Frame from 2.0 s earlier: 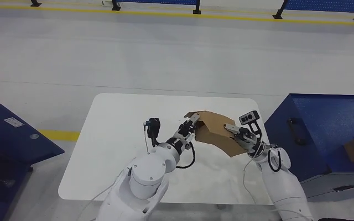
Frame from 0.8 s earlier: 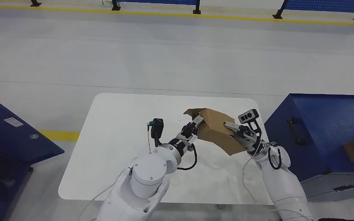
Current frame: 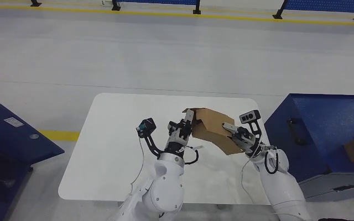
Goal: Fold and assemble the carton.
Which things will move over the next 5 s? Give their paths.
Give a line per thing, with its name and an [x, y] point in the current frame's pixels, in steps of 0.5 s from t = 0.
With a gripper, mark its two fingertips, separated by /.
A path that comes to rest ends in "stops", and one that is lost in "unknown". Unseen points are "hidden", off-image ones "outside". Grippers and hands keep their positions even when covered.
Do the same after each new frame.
brown cardboard carton: [215, 130] [216, 130] [216, 131] [215, 132] [218, 134] [218, 141] [220, 144] [220, 144] [222, 144] stops
robot's left gripper: [177, 122]/[192, 108] [185, 115]/[196, 107] [187, 117]/[198, 110] [194, 118]/[203, 114] [184, 113]/[192, 108] [167, 116]/[178, 110] [184, 127]/[197, 124] [177, 135]/[210, 129] [171, 135]/[201, 125] [173, 137]/[203, 128] [176, 140]/[207, 132]
robot's right gripper: [223, 122]/[222, 122] [224, 122]/[223, 123] [223, 123]/[223, 123] [220, 125]/[220, 125] [227, 120]/[226, 120] [222, 129]/[222, 129] [221, 130]/[220, 130] [222, 129]/[222, 129] [222, 129]/[222, 130] [226, 129]/[225, 129] [224, 131]/[223, 131]

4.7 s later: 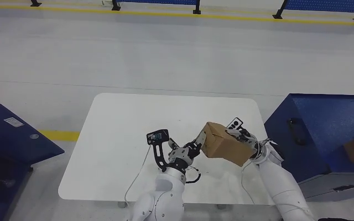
brown cardboard carton: [226, 144] [223, 144] [223, 146] [224, 148] [224, 148] [226, 146] [230, 145] [214, 133] [201, 135] [191, 141] [187, 143]
robot's left gripper: [176, 139]/[206, 131] [177, 140]/[208, 132] [171, 138]/[201, 129] [175, 144]/[207, 138] [173, 141]/[203, 133] [176, 143]/[202, 135] [161, 134]/[192, 136] [155, 136]/[188, 139] stops
robot's right gripper: [226, 129]/[225, 130] [223, 131]/[223, 132] [224, 134]/[224, 134] [224, 137]/[223, 137] [228, 135]/[228, 135] [232, 132]/[232, 132] [240, 135]/[240, 135] [208, 115]/[208, 116] [195, 123]/[195, 123] [188, 133]/[188, 133] [183, 121]/[185, 143]

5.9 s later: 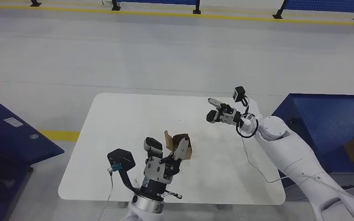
robot's left gripper: [155, 136]/[188, 139] [156, 139]/[188, 139] [170, 161]/[195, 140] [169, 156]/[194, 135] [171, 156]/[196, 137] [178, 167]/[198, 144] [178, 157]/[189, 138] [182, 151]/[186, 144] [182, 150]/[182, 149] [177, 153]/[182, 142] [167, 167]/[184, 141]
robot's right gripper: [210, 97]/[207, 114] [210, 97]/[207, 114] [210, 97]/[207, 114] [210, 97]/[207, 114] [210, 97]/[207, 114] [210, 97]/[207, 114] [210, 97]/[207, 114] [210, 97]/[207, 114] [210, 97]/[207, 114] [210, 97]/[207, 114] [195, 120]/[215, 120]

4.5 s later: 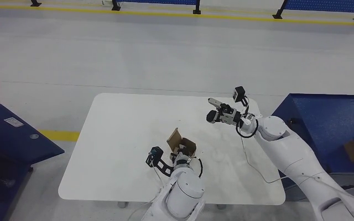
robot's left gripper: [177, 153]/[182, 142] [167, 167]/[184, 141] [166, 169]/[183, 144] [166, 166]/[185, 141] [160, 172]/[179, 148] [160, 174]/[179, 150] [161, 173]/[180, 150] [162, 172]/[181, 149] [161, 172]/[180, 148] [162, 172]/[181, 149] [150, 170]/[166, 144]
robot's right gripper: [210, 97]/[207, 114] [195, 120]/[215, 120] [186, 136]/[206, 130] [187, 128]/[204, 125] [190, 131]/[209, 127] [188, 134]/[207, 129] [186, 137]/[206, 130] [184, 143]/[203, 133] [181, 146]/[200, 135] [181, 145]/[200, 134] [181, 136]/[199, 126]

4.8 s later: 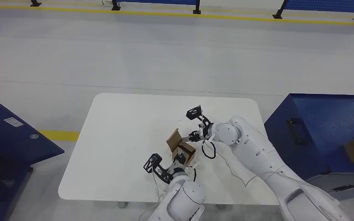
brown cardboard carton: [182, 150] [182, 150] [186, 152] [189, 154] [191, 155] [190, 155] stops
robot's left gripper: [163, 170]/[181, 145] [144, 161]/[157, 134] [151, 156]/[171, 133] [158, 163]/[182, 144] [156, 163]/[179, 143] [154, 164]/[175, 143] [160, 163]/[184, 145] [160, 164]/[185, 147] stops
robot's right gripper: [181, 140]/[200, 129] [196, 149]/[207, 135] [200, 161]/[216, 145] [195, 154]/[212, 139] [194, 151]/[211, 137] [203, 152]/[219, 141] [197, 153]/[215, 145] [193, 150]/[211, 141] [190, 148]/[206, 138] [196, 141]/[212, 134] [195, 147]/[211, 138]

